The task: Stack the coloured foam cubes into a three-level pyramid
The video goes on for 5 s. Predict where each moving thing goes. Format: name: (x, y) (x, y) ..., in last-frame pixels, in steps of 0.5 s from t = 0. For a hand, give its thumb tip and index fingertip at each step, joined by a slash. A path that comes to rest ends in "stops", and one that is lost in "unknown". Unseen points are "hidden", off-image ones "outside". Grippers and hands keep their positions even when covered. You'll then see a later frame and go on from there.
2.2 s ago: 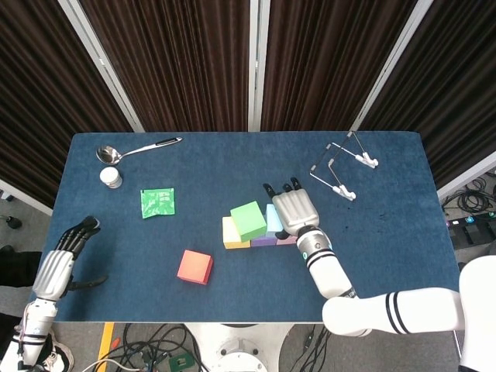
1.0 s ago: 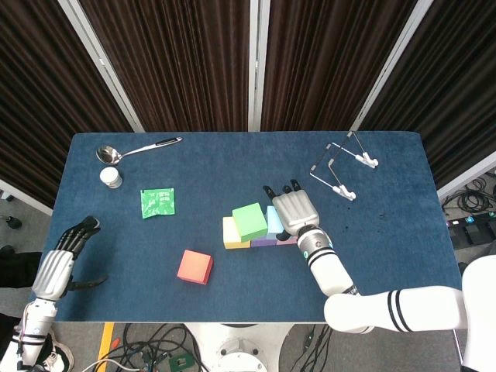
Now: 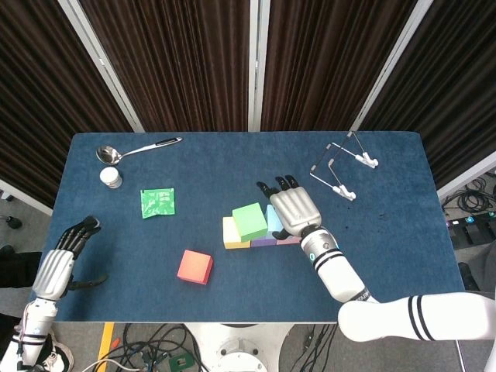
right robot hand: (273, 233)/(258, 183) (258, 233)/(236, 186) (250, 236)/(227, 191) (243, 231)/(221, 184) (243, 232)/(224, 184) (245, 234)/(226, 186) (246, 236)/(228, 189) (247, 237)/(229, 190) stops

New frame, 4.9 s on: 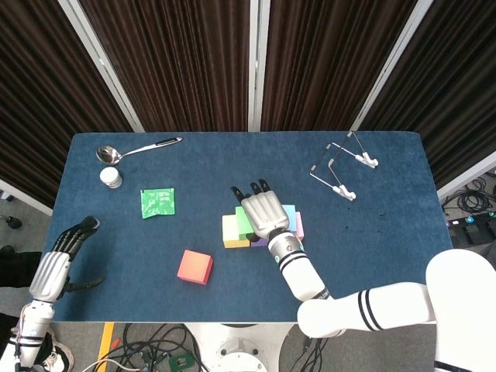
left robot hand: (104, 278)/(97, 229) (104, 278)/(97, 229) (105, 278)/(98, 229) (105, 278)/(97, 230) (105, 278)/(97, 230) (105, 278)/(98, 230) (107, 277)/(101, 229) (109, 277)/(103, 229) (109, 277)/(103, 229) (111, 277)/(105, 230) (113, 275)/(108, 227)
right robot hand: (247, 235)/(233, 188) (247, 235)/(233, 188) (248, 236)/(233, 189) (249, 236)/(234, 189) (250, 240)/(234, 190) (258, 234)/(242, 180) (284, 242)/(267, 189) (290, 242)/(273, 193) (291, 236)/(275, 191) (291, 232)/(274, 185) (290, 229)/(269, 186)

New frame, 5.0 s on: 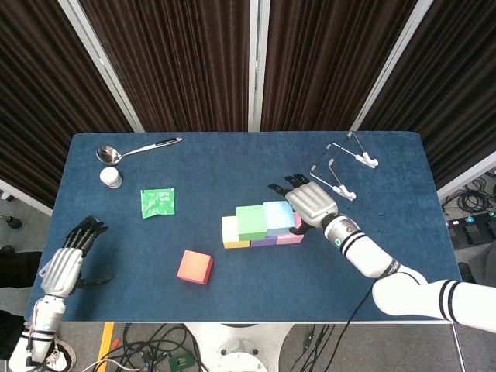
red foam cube: (195, 267) (195, 267) (195, 267) (195, 267) (195, 267) (195, 267) (195, 267) (195, 267) (195, 267) (169, 231) (177, 200)
left robot hand: (113, 275)/(108, 227) (114, 276)/(108, 228) (114, 276)/(108, 228) (114, 276)/(108, 228) (116, 276)/(111, 228) (137, 278)/(138, 229) (174, 290)/(189, 241) (183, 289)/(199, 242) (188, 281)/(200, 236) (165, 246)/(163, 209) (175, 217)/(168, 182)
right robot hand: (290, 229)/(269, 186) (290, 231)/(268, 188) (290, 232)/(268, 190) (291, 233)/(269, 190) (292, 234)/(270, 186) (303, 221)/(287, 164) (319, 208)/(311, 147) (324, 210)/(317, 151) (329, 208)/(325, 149) (333, 205)/(331, 143) (342, 196)/(347, 132)

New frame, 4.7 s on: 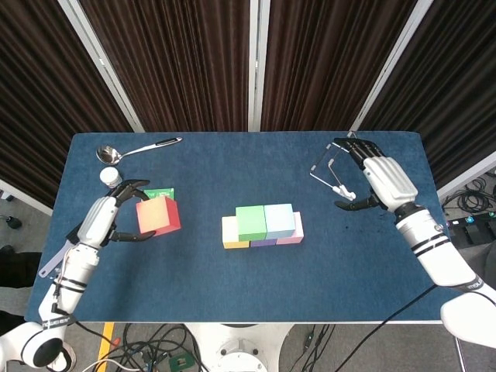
red foam cube: (159, 216) (196, 196) (247, 201) (254, 197) (259, 209) (265, 215) stops
left robot hand: (155, 232)/(149, 198) (194, 213)/(187, 178) (245, 215)/(239, 180) (254, 211)/(245, 178) (258, 223)/(250, 190) (264, 230)/(257, 197) stops
right robot hand: (335, 203)/(334, 140) (349, 193)/(359, 129) (370, 191)/(389, 130) (370, 193)/(387, 133) (372, 195)/(388, 134) (376, 196)/(393, 136) (378, 198)/(394, 139) (378, 199)/(393, 140) (378, 199)/(394, 141) (376, 200)/(391, 143) (374, 202)/(388, 145)

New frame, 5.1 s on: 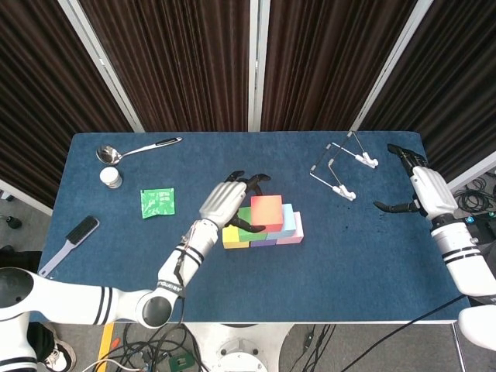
left robot hand: (265, 227)/(260, 195) (264, 226)/(260, 195) (264, 226)/(261, 194) (259, 229)/(260, 189) (220, 228)/(221, 179) (150, 225)/(144, 173) (120, 230)/(108, 179) (120, 234)/(109, 183) (122, 233)/(111, 183) (122, 228)/(109, 180) (122, 226)/(108, 177)
right robot hand: (374, 203)/(387, 146) (374, 204)/(387, 146) (375, 204)/(387, 147) (370, 205)/(381, 148) (342, 211)/(346, 152) (295, 224)/(287, 163) (274, 229)/(265, 180) (271, 225)/(269, 191) (270, 223)/(269, 190) (271, 223)/(268, 191) (275, 224)/(270, 192)

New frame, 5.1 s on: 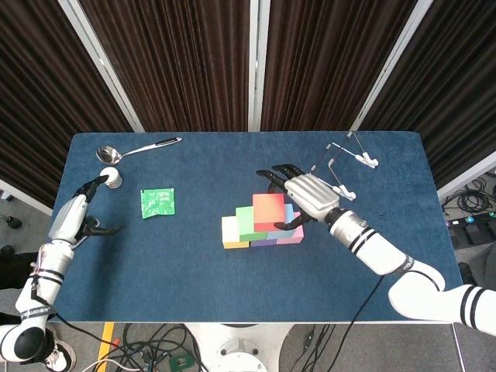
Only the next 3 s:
left robot hand: (122, 226)/(109, 177) (121, 227)/(107, 178) (121, 227)/(107, 178) (121, 227)/(107, 178) (121, 227)/(106, 178) (117, 226)/(103, 176) (99, 227)/(89, 171)
right robot hand: (274, 224)/(270, 192) (271, 225)/(265, 193) (270, 224)/(264, 193) (272, 225)/(261, 187) (281, 225)/(265, 177) (308, 225)/(294, 170) (394, 229)/(405, 168)

